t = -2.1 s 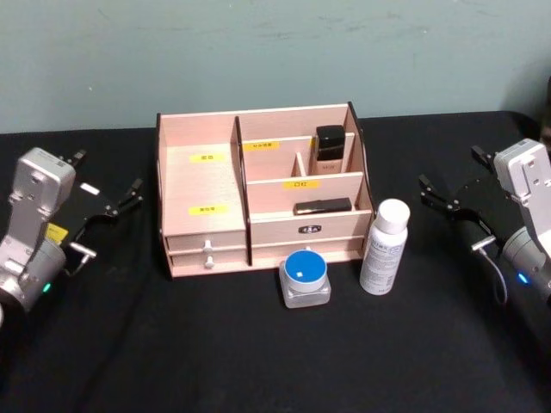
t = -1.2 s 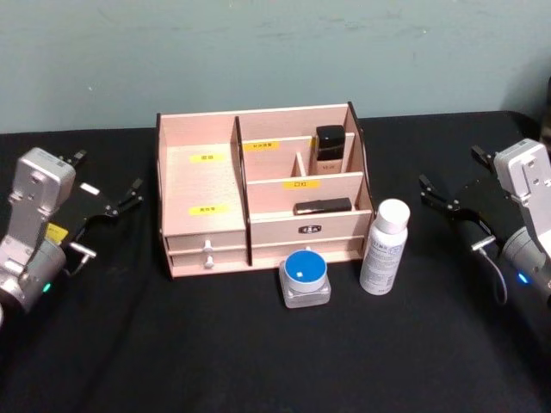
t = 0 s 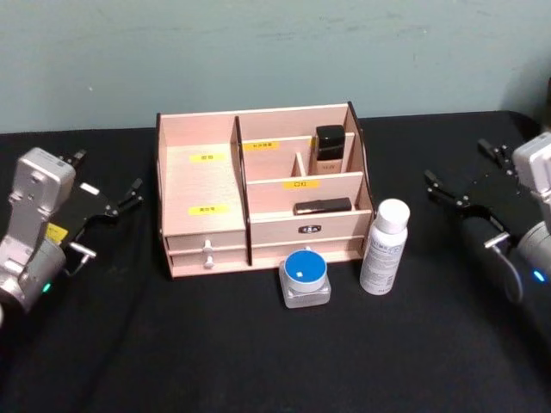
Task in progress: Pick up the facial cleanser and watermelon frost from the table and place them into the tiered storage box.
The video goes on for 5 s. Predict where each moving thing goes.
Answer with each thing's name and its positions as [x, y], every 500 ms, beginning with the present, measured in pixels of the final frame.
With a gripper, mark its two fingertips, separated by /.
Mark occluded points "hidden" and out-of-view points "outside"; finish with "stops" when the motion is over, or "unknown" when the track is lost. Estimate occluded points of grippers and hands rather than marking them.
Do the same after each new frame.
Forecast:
white bottle: [384, 248] [384, 248] [384, 248] [384, 248] [384, 248] [384, 248] [384, 248] [384, 248] [384, 248] [384, 244] [374, 220]
robot's right gripper: [432, 174]/[482, 144] [448, 160]/[503, 123] [430, 219]/[479, 182] [415, 257]/[458, 222] [398, 263]/[437, 230] [380, 256]/[418, 222] [364, 249]/[401, 216] [366, 248]/[401, 217] [372, 241]/[395, 221] [372, 241]/[395, 222] [364, 218]/[387, 196]

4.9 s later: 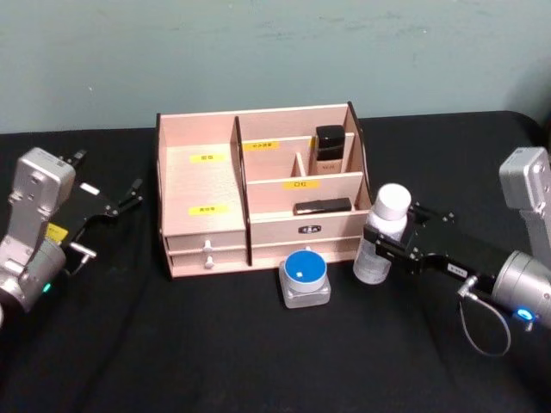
white bottle: [382, 234] [343, 163] [290, 131] [280, 121] [278, 125] [278, 137] [278, 153] stops
robot's right gripper: [369, 229]/[391, 207] [328, 160]/[351, 134] [270, 127]/[293, 102] [265, 113]/[289, 91] [264, 116]/[286, 95] [265, 136]/[287, 116] [266, 152]/[286, 132] [261, 155]/[291, 127] [275, 143]/[312, 108] [310, 192]/[351, 151] [328, 279]/[369, 240]

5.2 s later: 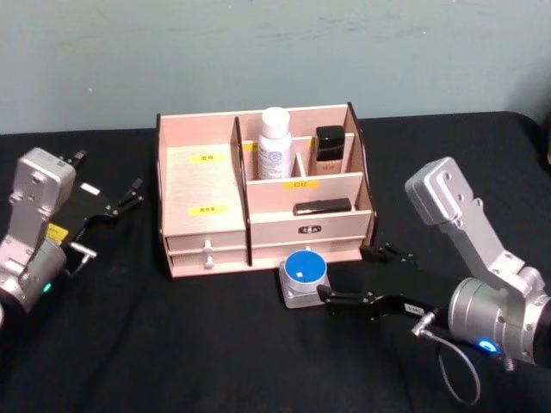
clear jar with blue lid: [305, 280] [305, 280] [305, 280] [305, 280] [305, 280] [302, 279] [298, 279] [277, 264] [230, 226] [202, 200] [203, 191]
robot's right gripper: [324, 292]/[365, 253] [309, 296]/[348, 258] [296, 295]/[334, 257] [289, 293]/[326, 255] [288, 290]/[325, 253] [291, 285]/[321, 256] [293, 284]/[320, 257] [278, 268]/[304, 240] [218, 225]/[245, 194] [187, 193]/[215, 164] [189, 179]/[217, 151]

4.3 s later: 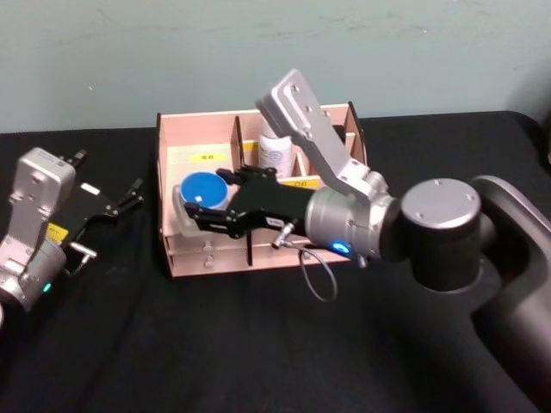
clear jar with blue lid: [201, 204] [203, 195] [204, 186] stops
robot's right gripper: [192, 207]/[220, 176] [188, 180]/[216, 153] [192, 182]/[219, 155] [194, 185]/[223, 156] [190, 170]/[230, 131] [208, 120]/[254, 76] [343, 89]/[399, 56] [402, 135]/[455, 114] [401, 141]/[453, 121] stops

